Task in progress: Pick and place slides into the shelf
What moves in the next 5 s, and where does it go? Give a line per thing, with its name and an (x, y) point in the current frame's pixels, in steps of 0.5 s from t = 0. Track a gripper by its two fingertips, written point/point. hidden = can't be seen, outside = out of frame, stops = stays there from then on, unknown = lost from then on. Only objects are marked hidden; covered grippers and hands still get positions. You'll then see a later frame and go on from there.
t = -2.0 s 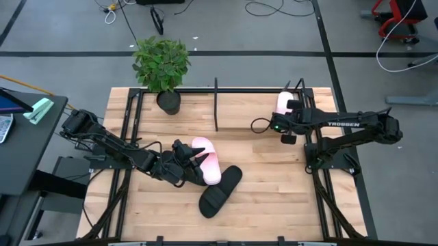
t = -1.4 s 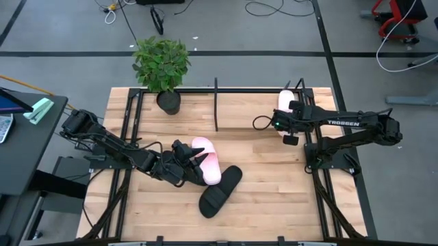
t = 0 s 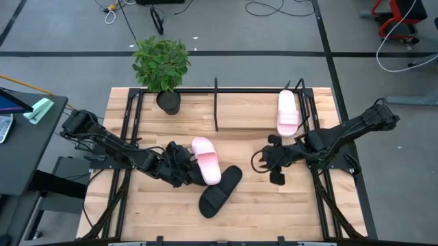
robot's left gripper: (195, 155)/(198, 160) (195, 151)/(198, 156) (201, 148)/(204, 154) stops
robot's right gripper: (259, 167)/(259, 162) (247, 169)/(247, 163) (245, 168)/(245, 163) (246, 168)/(245, 163) (240, 180)/(238, 173) (229, 184)/(224, 177) (224, 182)/(218, 173) (220, 180)/(216, 172) (219, 180)/(214, 171) (221, 183)/(215, 174) (219, 179)/(214, 171)

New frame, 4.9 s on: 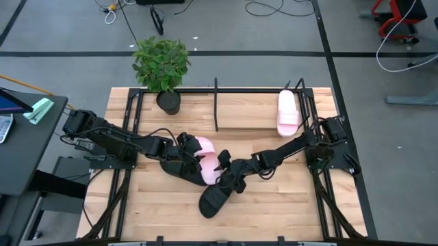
pink slide sandal: (207, 161) (215, 156) (229, 157) (252, 164) (271, 182) (273, 187) (263, 183) (247, 175) (241, 169) (249, 156) (253, 153)
robot's left gripper: (203, 149)/(206, 156) (203, 149)/(206, 156) (202, 149)/(205, 156) (207, 148)/(210, 155) (220, 154)/(221, 163) (217, 160)/(215, 171) (216, 159)/(213, 171) (217, 159)/(213, 171) (216, 163)/(215, 165) (223, 151)/(223, 153) (230, 152)/(230, 155)
robot's right gripper: (219, 179)/(214, 170) (218, 174)/(217, 173) (231, 174)/(231, 173) (273, 177)/(272, 175) (308, 197)/(308, 196) (311, 203)/(311, 202) (291, 197)/(291, 196) (276, 188)/(276, 187) (278, 187)/(276, 181) (281, 172)/(278, 162) (285, 167)/(282, 157)

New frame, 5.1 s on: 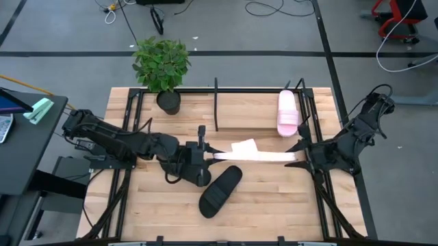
pink slide sandal: (253, 153) (260, 135) (266, 116) (267, 109) (264, 109) (262, 109) (264, 113) (261, 118) (261, 128) (261, 130) (259, 131)
robot's left gripper: (229, 153)/(229, 156) (229, 143)/(229, 146) (246, 123)/(246, 126) (253, 113)/(253, 115) (253, 115)/(253, 117) (258, 117)/(258, 119) (261, 122)/(261, 124) (256, 127)/(256, 129) (257, 137)/(257, 139) stops
robot's right gripper: (285, 167)/(282, 156) (289, 161)/(286, 150) (289, 163)/(288, 152) (301, 184)/(300, 173) (304, 191)/(304, 182) (295, 188)/(295, 178) (292, 184)/(292, 175) (286, 172)/(286, 164) (274, 153)/(274, 146) (263, 151)/(262, 142) (261, 148)/(260, 139)

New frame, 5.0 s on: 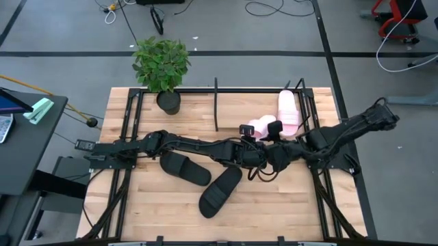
pink slide sandal: (259, 131) (260, 132) (260, 133) (261, 134) (261, 131) (262, 123) (264, 118) (266, 116) (267, 115) (268, 112) (269, 109)
robot's left gripper: (254, 137)/(254, 139) (255, 139)/(255, 141) (256, 140)/(256, 142) (256, 140)/(256, 143) (254, 135)/(254, 141) (246, 125)/(246, 132) (212, 104)/(216, 113) (200, 116)/(204, 124) (198, 125)/(202, 131) (199, 142)/(203, 147) (195, 145)/(199, 150)
robot's right gripper: (261, 148)/(260, 139) (259, 146)/(258, 138) (258, 145)/(257, 137) (257, 143)/(257, 141) (257, 141)/(257, 140) (260, 135)/(260, 134) (254, 133)/(254, 132) (258, 131)/(258, 130) (269, 126)/(269, 125) (270, 121)/(270, 120) (270, 115)/(270, 114)

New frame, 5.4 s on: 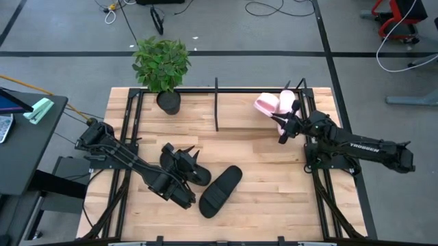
robot's left gripper: (195, 146)/(199, 150) (195, 146)/(199, 150) (195, 146)/(199, 150) (195, 148)/(199, 152) (195, 148)/(199, 152) (195, 149)/(199, 153) (195, 152)/(199, 156) (195, 152)/(199, 156) (195, 152)/(199, 156) (191, 162)/(194, 166) (194, 175)/(197, 179)
robot's right gripper: (270, 115)/(270, 114) (270, 118)/(270, 118) (269, 124)/(269, 123) (270, 127)/(270, 126) (272, 131)/(274, 128) (273, 133)/(275, 130) (271, 141)/(276, 134) (265, 136)/(268, 129) (251, 136)/(253, 131) (249, 163)/(249, 159) (241, 181)/(240, 176)

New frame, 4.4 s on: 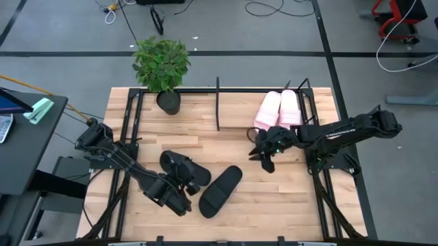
black slide sandal: (220, 192) (220, 192) (220, 192) (220, 192) (220, 192) (220, 192) (220, 192) (219, 192) (218, 191) (221, 189) (230, 184)
robot's left gripper: (192, 161)/(196, 165) (194, 172)/(197, 176) (197, 179)/(200, 184) (197, 186)/(199, 189) stops
robot's right gripper: (249, 159)/(248, 155) (243, 178)/(242, 172) (236, 198)/(233, 191) (228, 203)/(226, 195) (230, 194)/(228, 185) (229, 193)/(228, 185) (229, 195)/(229, 187) (224, 198)/(224, 191) (220, 197)/(221, 191) (220, 193)/(220, 193) (229, 195)/(229, 194)

